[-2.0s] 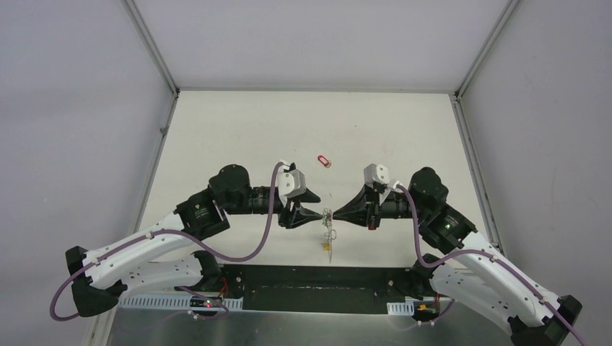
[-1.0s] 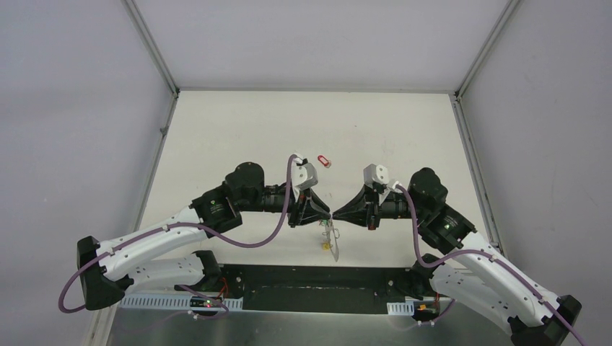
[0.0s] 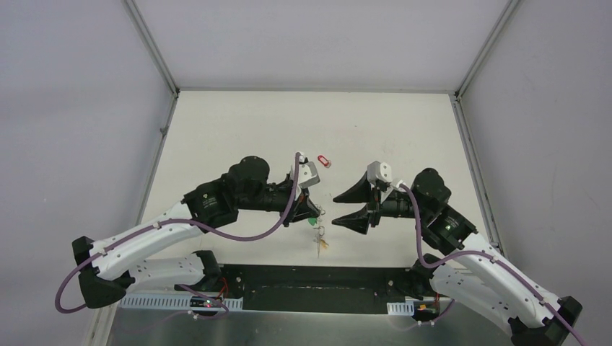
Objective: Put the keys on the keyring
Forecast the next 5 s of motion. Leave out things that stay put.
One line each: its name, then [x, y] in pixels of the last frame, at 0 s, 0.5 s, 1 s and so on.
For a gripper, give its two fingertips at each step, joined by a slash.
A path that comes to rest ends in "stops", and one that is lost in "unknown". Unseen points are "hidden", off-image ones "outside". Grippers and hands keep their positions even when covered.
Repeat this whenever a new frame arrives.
large metal keyring plate: [319, 233] [308, 235] [299, 236] [297, 237] [293, 239] [298, 240] [300, 243] [300, 244] [302, 244] [301, 238] [297, 233]
yellow-headed key: [324, 244] [307, 244] [294, 245] [298, 248] [299, 251] [302, 254] [303, 252] [305, 252] [308, 254] [304, 250] [299, 246]
green-headed key: [313, 220] [300, 221] [289, 222] [291, 220] [295, 218] [298, 221] [302, 226] [301, 229] [304, 228] [296, 222] [288, 219]
robot's left gripper: [321, 213]/[321, 213] [309, 213]/[309, 213] [300, 216]/[300, 216] [300, 217]/[300, 217] [297, 214]/[299, 220] [292, 213]/[295, 225] [306, 214]/[306, 225] [308, 220]/[309, 223] [307, 221]/[307, 221] [303, 212]/[303, 212] [298, 212]/[298, 212]
robot's right gripper: [332, 220]/[333, 200] [324, 215]/[326, 195] [303, 215]/[304, 205] [297, 215]/[297, 214] [297, 216]/[297, 216] [303, 219]/[303, 218] [305, 223]/[305, 223] [306, 223]/[306, 223] [306, 224]/[306, 222] [311, 230]/[310, 209] [301, 214]/[302, 199]

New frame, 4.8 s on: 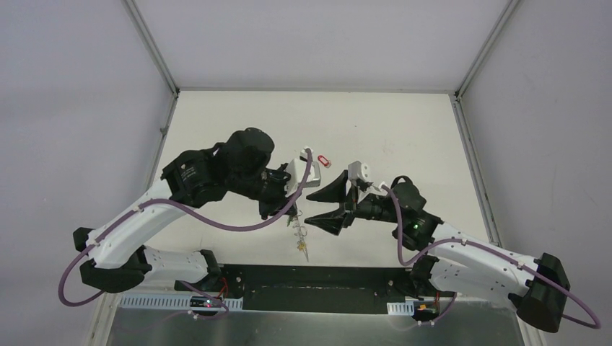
robot's left gripper: [300, 212]/[300, 212] [294, 214]/[294, 214] [295, 213]/[295, 213] [295, 213]/[295, 213] [282, 206]/[284, 220] [284, 204]/[287, 217] [290, 209]/[290, 209] [288, 215]/[288, 215] [291, 210]/[291, 220] [290, 215]/[290, 215] [291, 218]/[291, 218]
robot's right gripper: [304, 218]/[306, 198] [298, 213]/[299, 204] [292, 215]/[292, 209] [291, 214]/[291, 214] stops

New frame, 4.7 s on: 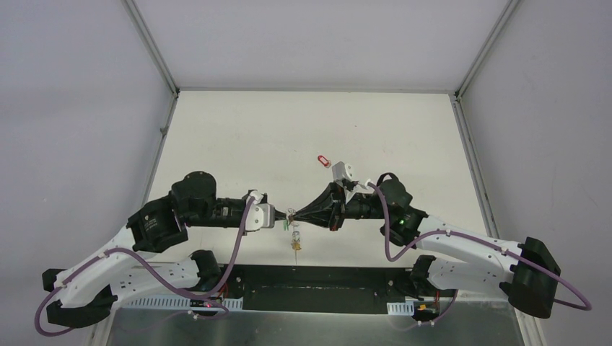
robot's right gripper: [293, 215]/[293, 215] [294, 216]/[294, 216] [294, 217]/[294, 217] [294, 217]/[294, 217] [294, 217]/[294, 217] [295, 217]/[295, 217] [299, 225]/[299, 201] [297, 221]/[297, 204] [290, 217]/[290, 209] [288, 215]/[287, 211] [287, 214]/[287, 214]

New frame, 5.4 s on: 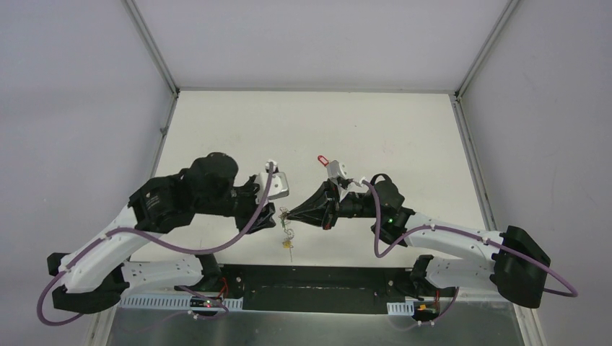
yellow-headed key: [287, 244] [291, 244] [294, 245] [298, 247] [290, 247] [300, 247] [299, 245] [298, 245] [292, 245] [285, 245] [281, 242]
robot's left gripper: [275, 211]/[278, 223] [278, 210]/[282, 221] [283, 215]/[283, 215] [288, 221]/[288, 221] [288, 219]/[289, 226] [285, 214]/[287, 225] [290, 217]/[291, 220] [289, 216]/[289, 216] [282, 211]/[282, 211] [277, 214]/[277, 214] [275, 215]/[275, 215]

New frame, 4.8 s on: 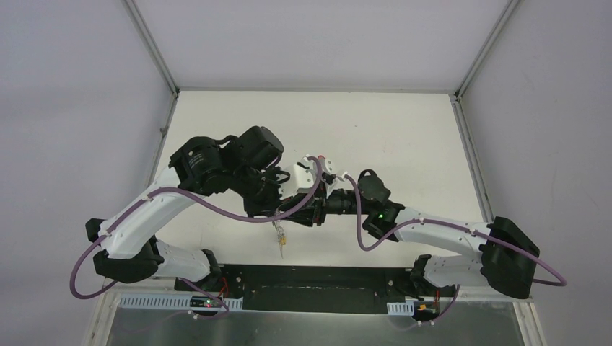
large metal keyring plate: [279, 233] [276, 235] [275, 237] [275, 237] [278, 233] [282, 231] [282, 231] [284, 230] [291, 226] [301, 235] [309, 226]
yellow-headed key: [282, 241] [280, 246] [281, 244] [282, 246] [283, 243] [287, 241] [288, 246] hidden hidden [312, 255] [308, 230]
green-headed key: [274, 220] [271, 223] [269, 223] [270, 221] [274, 216] [277, 211] hidden hidden [291, 218] [293, 219] [311, 217]
robot's left gripper: [276, 215]/[276, 215] [274, 216]/[274, 216] [273, 217]/[273, 217] [271, 208]/[273, 218] [261, 201]/[267, 220] [276, 203]/[279, 212] [282, 211]/[282, 211] [288, 214]/[288, 214] [273, 194]/[281, 228] [267, 190]/[279, 224] [270, 193]/[290, 214]
robot's right gripper: [278, 215]/[278, 209] [273, 212]/[273, 211] [272, 214]/[272, 212] [271, 215]/[271, 215] [278, 210]/[278, 210] [282, 204]/[282, 204] [283, 205]/[283, 204] [285, 206]/[285, 206] [287, 205]/[287, 205] [296, 206]/[296, 206] [316, 209]/[316, 209]

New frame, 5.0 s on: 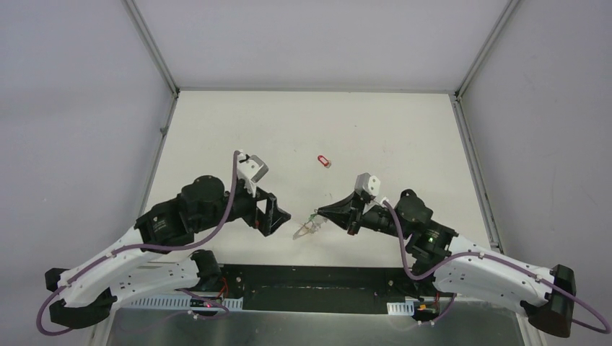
large metal keyring plate: [310, 226] [331, 240] [320, 236] [319, 236] [318, 235] [318, 236] [318, 236] [318, 236] [316, 236] [313, 234] [311, 235]
yellow-headed key: [308, 227] [346, 270] [345, 266] [345, 265] [344, 264] [344, 264] [344, 264] [344, 264] [344, 263] [343, 261] [342, 259]
robot's left gripper: [271, 194]/[292, 214] [280, 199]/[303, 216] [278, 208]/[301, 219] [279, 217]/[304, 219] [300, 230]/[319, 224] [315, 221]/[330, 215] [312, 221]/[326, 215] [313, 220]/[328, 214] [314, 220]/[328, 214] [312, 222]/[327, 216] [309, 222]/[324, 216]
robot's right gripper: [318, 210]/[318, 210] [317, 211]/[317, 211] [302, 201]/[309, 193] [319, 187]/[338, 175] [344, 208]/[365, 206] [340, 220]/[356, 223] [341, 223]/[346, 225] [335, 223]/[338, 225] [335, 225]/[335, 226] [332, 223]/[334, 225] [326, 226]/[327, 227]

